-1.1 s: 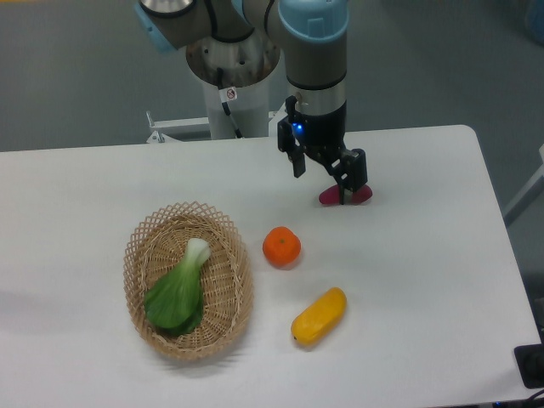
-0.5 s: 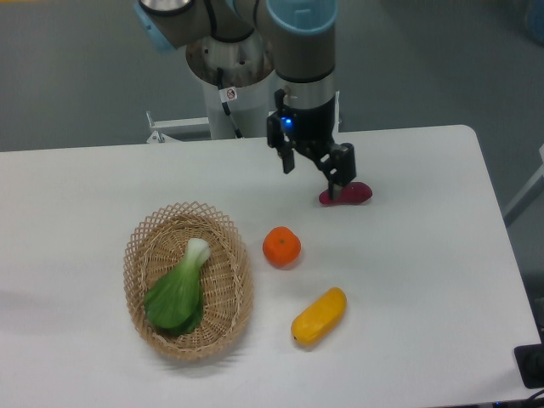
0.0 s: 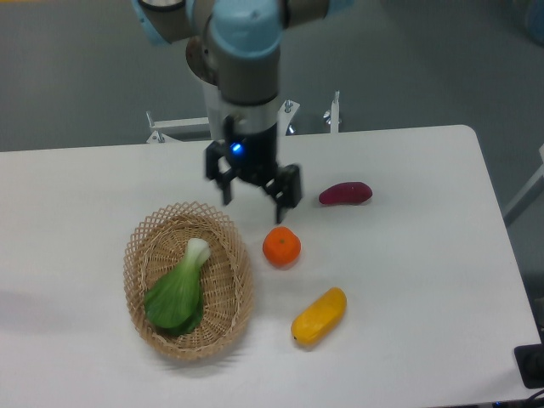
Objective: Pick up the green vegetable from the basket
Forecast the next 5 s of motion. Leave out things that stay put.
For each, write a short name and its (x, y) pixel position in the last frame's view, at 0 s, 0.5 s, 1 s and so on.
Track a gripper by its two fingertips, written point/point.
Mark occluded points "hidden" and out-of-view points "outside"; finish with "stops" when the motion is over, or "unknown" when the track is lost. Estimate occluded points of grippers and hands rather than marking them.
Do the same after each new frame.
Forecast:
green bok choy: (178, 291) (178, 291) (178, 291) (178, 291) (178, 291) (177, 294) (208, 299) (275, 277) (321, 247) (327, 247) (327, 247)
gripper: (287, 215)/(238, 198) (223, 260)/(179, 242) (215, 255)/(176, 235) (213, 263)/(176, 243) (208, 260)/(187, 249) (204, 261)/(191, 253) (232, 263)/(218, 257) (303, 242)/(288, 235) (350, 214)/(336, 206) stops

